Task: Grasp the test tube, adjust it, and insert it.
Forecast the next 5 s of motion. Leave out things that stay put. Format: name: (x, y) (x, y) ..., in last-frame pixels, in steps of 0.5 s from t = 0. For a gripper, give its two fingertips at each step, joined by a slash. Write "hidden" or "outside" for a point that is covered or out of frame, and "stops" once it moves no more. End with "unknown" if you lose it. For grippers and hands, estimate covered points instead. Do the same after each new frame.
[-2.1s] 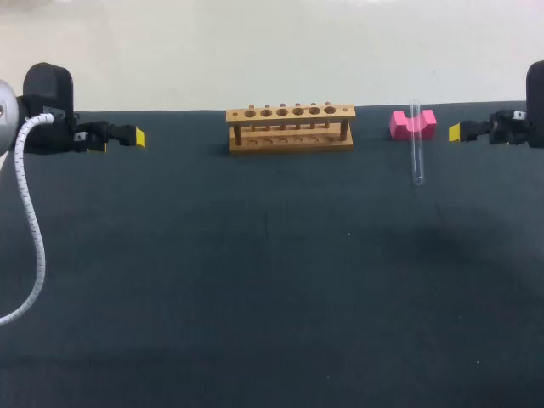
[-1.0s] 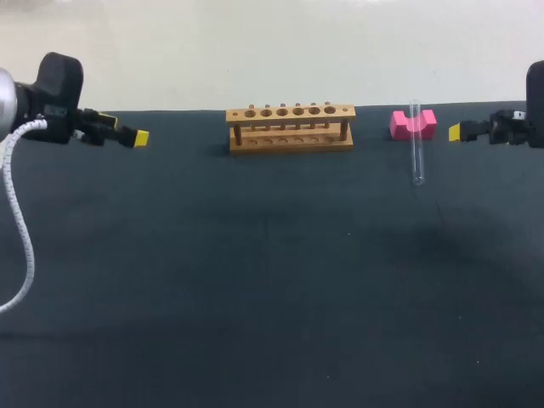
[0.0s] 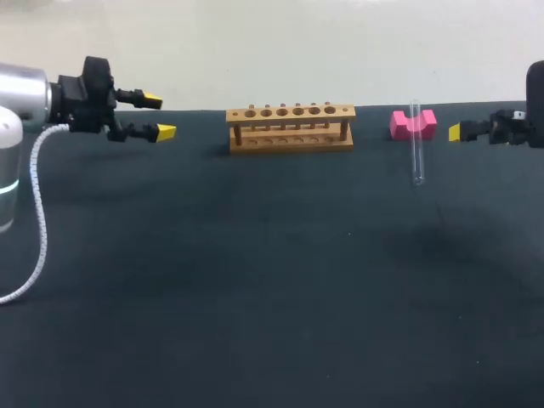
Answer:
robot's right gripper: (452, 138)/(490, 140) (452, 138)/(490, 140) (452, 138)/(490, 140) (441, 133)/(480, 133) (420, 130)/(460, 129) (404, 130)/(447, 129) (402, 130)/(447, 130) (400, 133)/(446, 130) (398, 135)/(444, 133) (395, 139)/(440, 138) (394, 138)/(437, 137)

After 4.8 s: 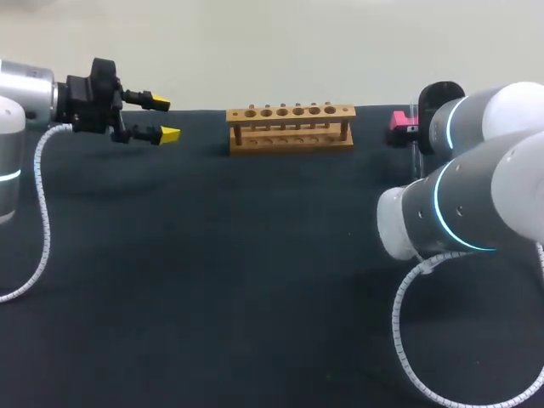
clear glass test tube: (416, 142) (416, 142) (416, 142) (417, 142) (418, 142) (420, 143) (422, 133) (423, 121) (423, 121) (412, 119) (389, 116)
robot's right gripper: (394, 140)/(437, 138) (393, 139)/(436, 138) (394, 142)/(436, 140) (398, 144)/(432, 142) (408, 144)/(423, 143) (412, 144)/(422, 144) (413, 132)/(423, 132) (413, 120)/(424, 121) (412, 119)/(423, 121) (412, 119)/(423, 121) (379, 112)/(390, 114)

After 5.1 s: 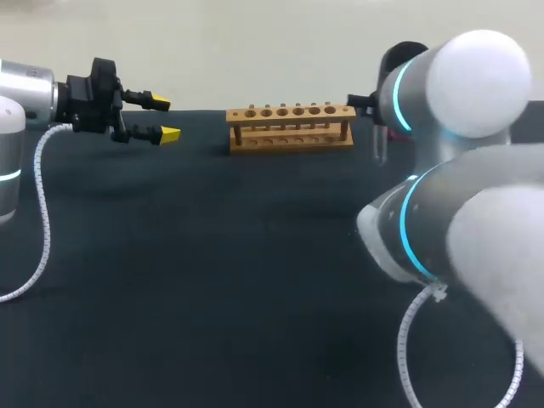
clear glass test tube: (381, 116) (333, 126) (315, 131) (309, 129) (309, 128) (308, 131) (308, 139) (309, 135) (310, 132) (312, 127) (323, 113)
robot's right gripper: (371, 112)/(382, 114) (327, 122)/(338, 124) (307, 128)/(318, 128) (301, 128)/(312, 128) (302, 128)/(312, 129) (301, 131)/(311, 132) (300, 135)/(310, 136) (300, 137)/(310, 138) (300, 136)/(310, 137) (304, 124)/(314, 126) (314, 110)/(326, 112)

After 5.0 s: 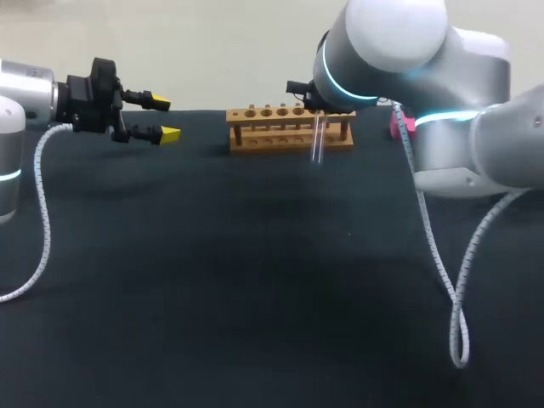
clear glass test tube: (323, 113) (330, 114) (331, 114) (330, 113) (330, 113) (328, 116) (321, 123) (311, 128) (306, 132) (305, 132) (304, 137)
robot's right gripper: (314, 110)/(326, 112) (323, 108)/(334, 110) (323, 109)/(335, 110) (323, 109)/(334, 111) (323, 109)/(335, 111) (323, 109)/(335, 111) (314, 120)/(326, 120) (303, 126)/(315, 126) (300, 129)/(310, 129) (299, 130)/(310, 130) (298, 135)/(308, 135)

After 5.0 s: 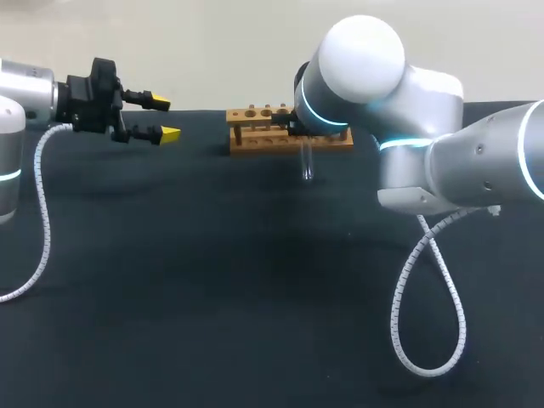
clear glass test tube: (304, 137) (305, 143) (306, 141) (308, 135) (315, 128) (321, 125) (321, 126) (322, 125) (323, 120) (326, 98) (321, 71)
robot's right gripper: (298, 135)/(308, 135) (299, 141)/(309, 141) (299, 138)/(310, 138) (302, 133)/(313, 134) (308, 118)/(319, 120) (314, 118)/(326, 120) (315, 119)/(327, 121) (315, 119)/(327, 121) (315, 119)/(327, 121) (319, 97)/(331, 99) (314, 63)/(326, 65)

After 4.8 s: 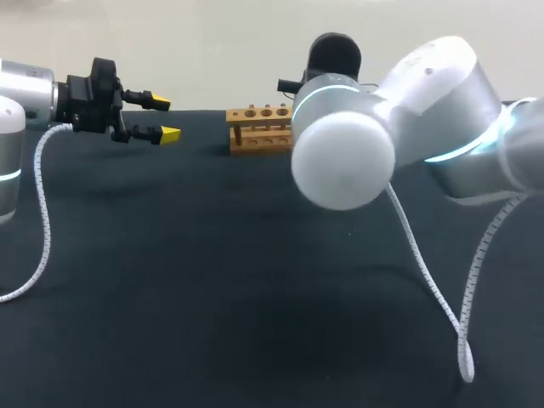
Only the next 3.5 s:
clear glass test tube: (323, 78) (319, 59) (320, 57) (321, 55) (321, 59) (321, 62) (319, 72) (317, 82)
robot's right gripper: (316, 78)/(328, 80) (313, 52)/(325, 54) (317, 46)/(328, 47) (316, 49)/(327, 50) (315, 54)/(327, 55) (317, 58)/(328, 59) (314, 68)/(325, 69) (313, 77)/(324, 78)

